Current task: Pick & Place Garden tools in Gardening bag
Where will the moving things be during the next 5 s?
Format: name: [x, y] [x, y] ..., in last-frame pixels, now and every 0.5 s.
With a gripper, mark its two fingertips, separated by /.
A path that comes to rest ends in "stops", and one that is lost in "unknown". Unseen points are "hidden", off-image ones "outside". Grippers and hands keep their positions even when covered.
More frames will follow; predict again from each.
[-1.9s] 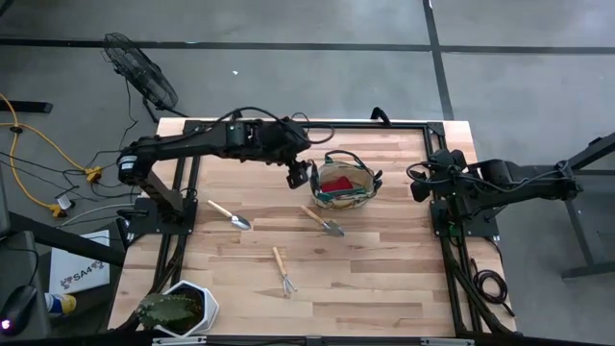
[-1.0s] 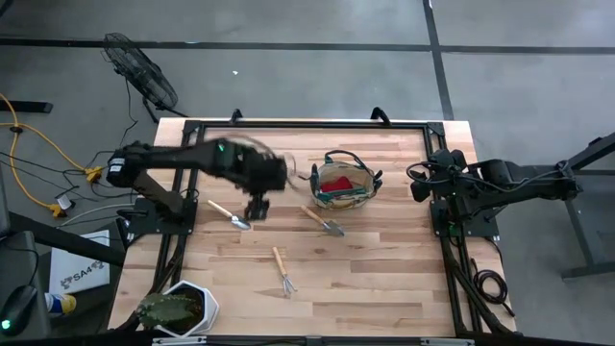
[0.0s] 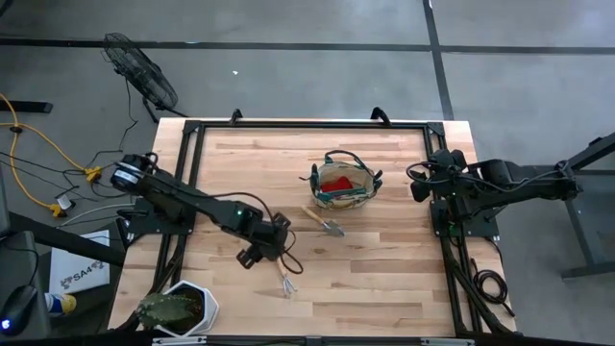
small hand rake with wooden handle: [283, 271] [283, 271] [283, 271] [287, 266] [296, 254] [310, 240] [324, 232] [333, 234] [334, 231] stops
robot's left gripper: [281, 243]/[269, 255] [282, 249]/[269, 259] [276, 255]/[273, 257] [273, 256]/[271, 259] [277, 256]/[276, 259] [290, 253]/[290, 257] [304, 236]/[305, 239] [315, 240]/[316, 243] stops
robot's right gripper: [411, 171]/[421, 163] [410, 173]/[420, 165] [410, 173]/[420, 165] [406, 177]/[416, 169] [390, 192]/[395, 182] [372, 219]/[375, 206] [352, 241]/[355, 225] [331, 251]/[333, 237] [326, 250]/[327, 236] [326, 245]/[324, 231] [323, 239]/[321, 225]

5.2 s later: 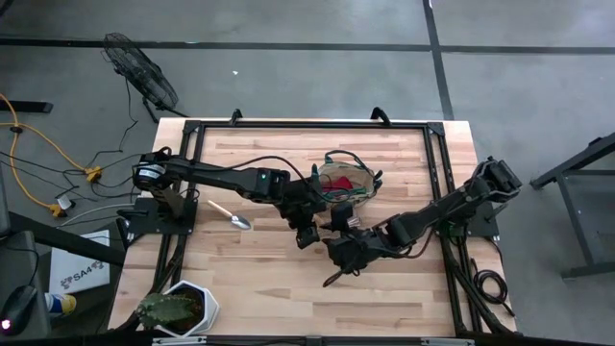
small hand rake with wooden handle: [336, 229] [336, 233] [341, 234] [349, 223] [360, 221] [366, 219] [368, 214] [368, 209] [365, 209] [361, 210] [359, 209]
robot's left gripper: [317, 236]/[318, 239] [317, 237]/[318, 240] [314, 231]/[315, 239] [305, 207]/[305, 219] [331, 203]/[330, 216] [351, 203]/[350, 218] [353, 203]/[352, 218] [364, 207]/[363, 222] [369, 209]/[369, 223] [369, 215]/[369, 219] [367, 217]/[367, 218]
robot's right gripper: [323, 239]/[321, 227] [320, 238]/[319, 235] [323, 234]/[323, 231] [339, 220]/[340, 217] [350, 222]/[350, 218] [353, 221]/[352, 217] [358, 218]/[358, 214] [365, 212]/[364, 207] [362, 217]/[361, 213] [358, 218]/[357, 213] [354, 220]/[353, 212]

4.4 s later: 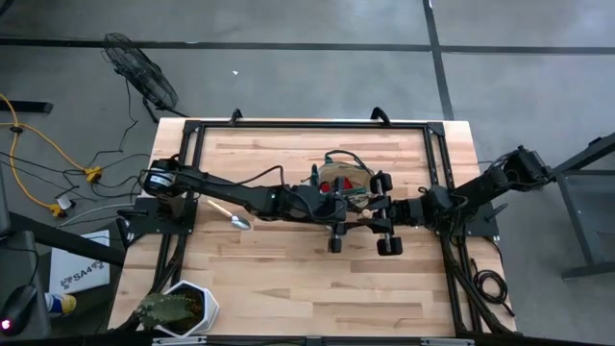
small hand rake with wooden handle: [361, 210] [359, 210] [357, 209] [356, 208] [356, 208] [356, 208] [356, 208] [354, 208] [353, 209] [351, 206] [345, 201]
robot's left gripper: [369, 212]/[369, 221] [367, 217]/[367, 217] [364, 217]/[364, 217] [359, 217]/[359, 217] [357, 216]/[357, 216] [357, 216]/[357, 216] [356, 216]/[356, 216] [350, 215]/[350, 220] [323, 208]/[323, 214] [311, 205]/[311, 210] [303, 213]/[303, 218]
robot's right gripper: [358, 218]/[357, 213] [354, 219]/[354, 214] [352, 224]/[350, 209] [368, 216]/[368, 202] [363, 220]/[363, 206] [357, 220]/[357, 206] [353, 214]/[353, 210] [353, 214]/[353, 210] [353, 215]/[353, 211] [351, 218]/[351, 214] [348, 205]/[348, 201]

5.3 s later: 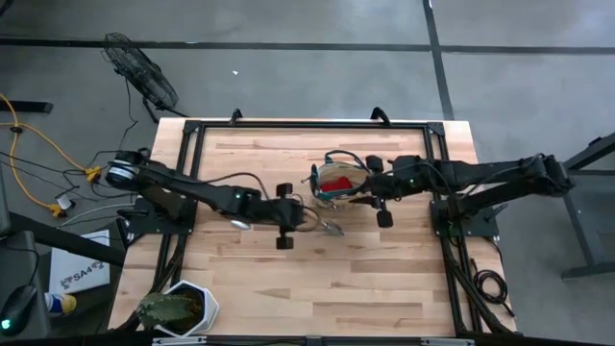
robot's left gripper: [305, 215]/[305, 220] [298, 219]/[298, 224] [296, 221]/[297, 226] [296, 221]/[297, 226] [296, 221]/[297, 226] [296, 221]/[297, 226] [297, 221]/[297, 226] [297, 220]/[297, 225] [295, 206]/[296, 211] [290, 183]/[292, 187] [292, 167]/[294, 171]
robot's right gripper: [349, 200]/[348, 196] [345, 194]/[345, 190] [342, 196]/[341, 193] [335, 189]/[335, 186] [335, 190]/[335, 186] [335, 192]/[334, 188] [334, 190]/[334, 186] [334, 192]/[335, 182] [350, 188]/[352, 178] [361, 206]/[363, 201] [366, 220]/[366, 220]

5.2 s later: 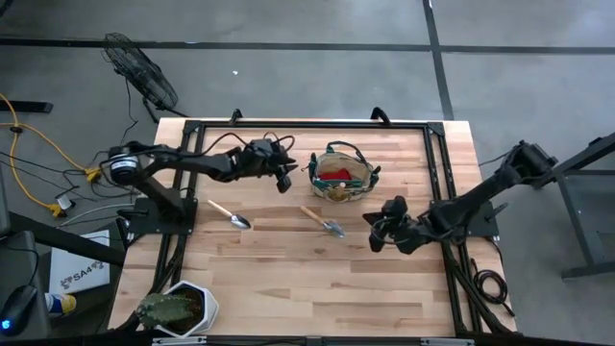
small hand rake with wooden handle: [339, 190] [341, 189] [342, 188] [348, 186] [354, 185] stops
robot's left gripper: [296, 162]/[298, 166] [305, 161]/[307, 164] [312, 161]/[313, 165] [312, 180]/[312, 184] [317, 201]/[317, 205] [311, 199]/[311, 203] [306, 171]/[307, 175] [310, 160]/[312, 164] [320, 154]/[321, 158] [321, 160]/[323, 164] [317, 177]/[318, 181]
robot's right gripper: [363, 215]/[363, 215] [355, 207]/[355, 207] [357, 196]/[357, 196] [358, 187]/[358, 187] [357, 180]/[358, 180] [364, 184]/[364, 184] [354, 212]/[354, 212] [335, 227]/[335, 227] [320, 229]/[320, 229] [325, 221]/[325, 221] [328, 218]/[328, 218]

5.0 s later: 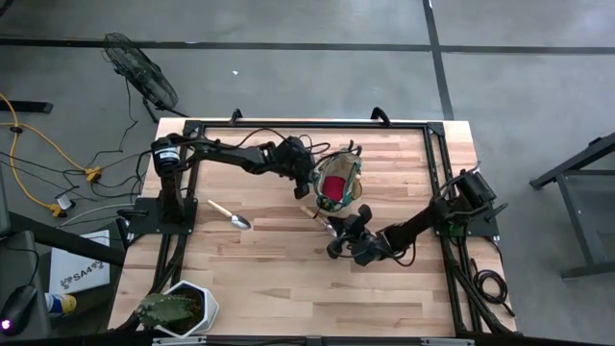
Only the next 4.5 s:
small hand rake with wooden handle: [357, 182] [359, 183] [364, 181] [366, 180] [366, 180] [366, 180] [366, 180] [366, 180] [369, 184] [373, 185]
tan and green gardening bag: [337, 181] [340, 183] [343, 185] [344, 185] [344, 185] [344, 185] [344, 185] [344, 185] [348, 191] [353, 195]
robot's left gripper: [317, 177]/[318, 181] [320, 190]/[320, 194] [323, 206]/[323, 211] [321, 210]/[321, 215] [313, 177]/[314, 181] [314, 155]/[315, 159] [323, 145]/[324, 149] [328, 156]/[329, 160] [329, 173]/[329, 177] [329, 188]/[329, 193]
robot's right gripper: [328, 218]/[328, 218] [335, 218]/[335, 218] [346, 219]/[346, 219] [353, 223]/[353, 223] [342, 233]/[343, 233] [334, 226]/[334, 226] [326, 229]/[326, 229] [333, 224]/[333, 224] [339, 225]/[339, 225] [345, 228]/[345, 228]

